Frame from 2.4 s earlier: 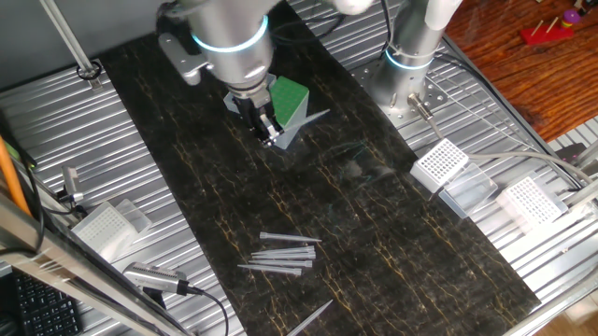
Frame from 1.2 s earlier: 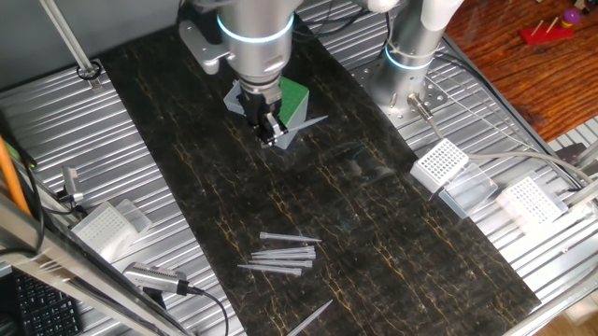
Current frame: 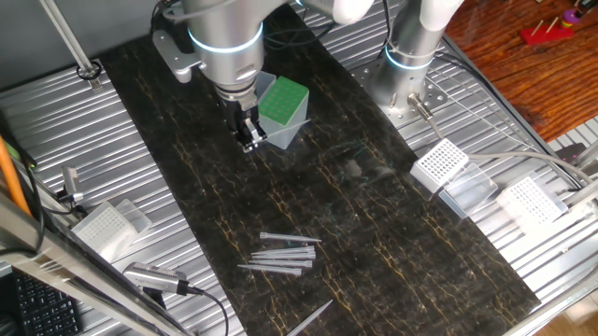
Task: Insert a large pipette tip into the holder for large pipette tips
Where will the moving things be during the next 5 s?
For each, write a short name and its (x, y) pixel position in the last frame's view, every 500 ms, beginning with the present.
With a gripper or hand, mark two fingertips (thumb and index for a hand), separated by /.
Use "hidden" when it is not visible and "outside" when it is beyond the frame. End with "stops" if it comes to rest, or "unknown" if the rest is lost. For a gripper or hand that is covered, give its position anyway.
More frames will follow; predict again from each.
large clear pipette tip: (278, 133) (277, 137) (274, 158) (267, 183) (265, 203) (270, 212) (273, 215) stops
gripper: (246, 146)/(244, 143) (245, 153)/(243, 150) (239, 174)/(237, 171) (233, 195)/(232, 192) (235, 210)/(234, 207) (240, 221)/(238, 218) (244, 224)/(242, 221) stops

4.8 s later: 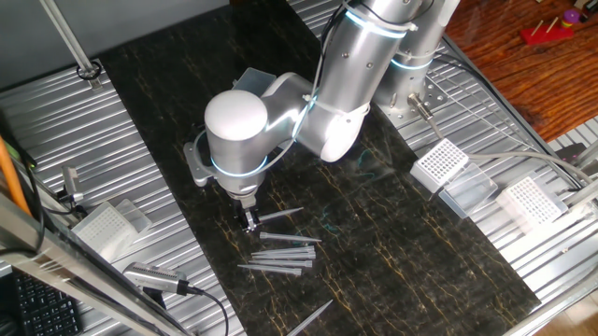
green-topped pipette tip box with clear lid: (272, 106) (272, 106) (272, 106) (272, 106) (272, 106) (272, 106) (233, 125) (209, 135) stops
human hand: outside outside outside outside outside (322, 175)/(330, 145) (246, 161)/(258, 136) (305, 192)/(312, 169) outside outside outside

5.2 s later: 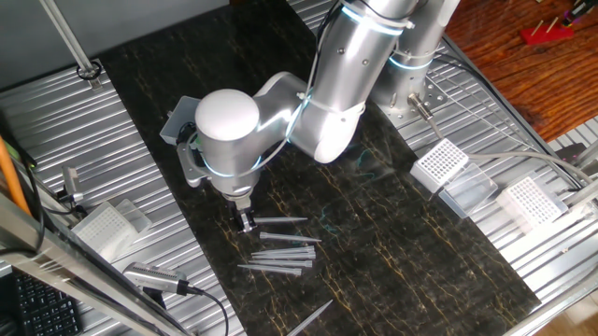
large clear pipette tip: (276, 220) (276, 220) (276, 220) (276, 220) (276, 220) (277, 221) (277, 221) (276, 216) (274, 210) (271, 203) (267, 190)
gripper: (241, 226)/(241, 225) (243, 229)/(240, 222) (244, 229)/(242, 222) (243, 226)/(241, 219) (244, 222)/(242, 215) (246, 226)/(244, 219) (247, 227)/(245, 220) (247, 226)/(246, 221) (244, 223)/(244, 220) (237, 208)/(236, 205) (233, 197)/(231, 194)

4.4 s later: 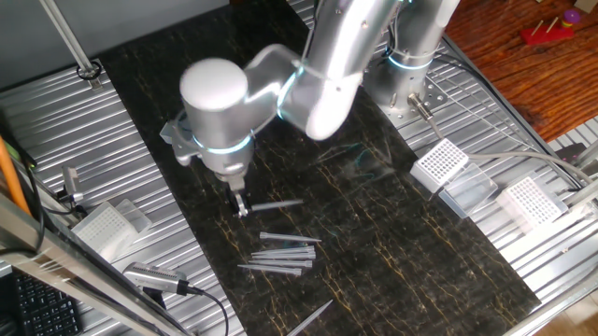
large clear pipette tip: (272, 205) (268, 193) (262, 179) (249, 169) (236, 160) (224, 153) (222, 146) (232, 140) (238, 135) (241, 122) (238, 113)
gripper: (239, 212)/(238, 209) (233, 197)/(231, 195) (229, 191)/(227, 188) (212, 181)/(211, 178) (202, 172)/(201, 170) (185, 166)/(183, 163) (189, 157)/(187, 155) (195, 149)/(193, 146) (201, 141)/(200, 138) (202, 125)/(200, 121) (201, 123)/(199, 120)

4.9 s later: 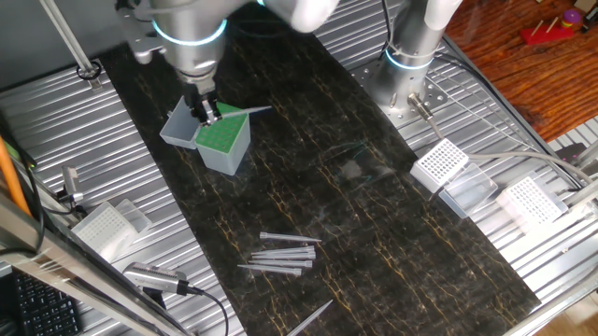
large clear pipette tip: (239, 113) (233, 114) (228, 115) (225, 115) (225, 116) (225, 118) (226, 120) (227, 125) (224, 124) (218, 119) (212, 114)
gripper: (203, 121)/(201, 118) (197, 128)/(195, 126) (195, 130)/(193, 127) (193, 132)/(191, 130) (194, 132)/(192, 129) (194, 132)/(192, 129) (193, 133)/(192, 130) (194, 132)/(193, 130) (195, 132)/(194, 129) (193, 131)/(192, 129) (181, 123)/(180, 120)

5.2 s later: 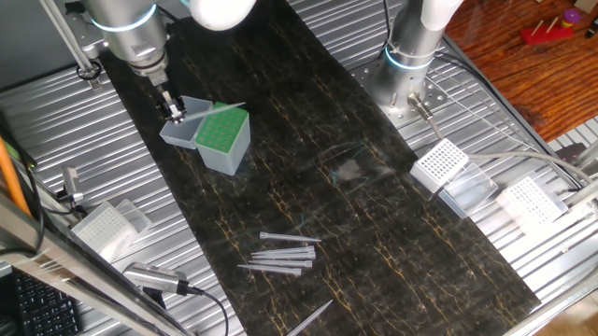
large clear pipette tip: (209, 112) (201, 112) (195, 112) (190, 112) (186, 112) (184, 111) (180, 110) (178, 107) (178, 104) (182, 103) (179, 107)
gripper: (177, 122)/(175, 120) (167, 122)/(165, 119) (158, 121)/(156, 118) (155, 123)/(153, 121) (154, 120)/(152, 117) (154, 114)/(152, 111) (144, 114)/(143, 112) stops

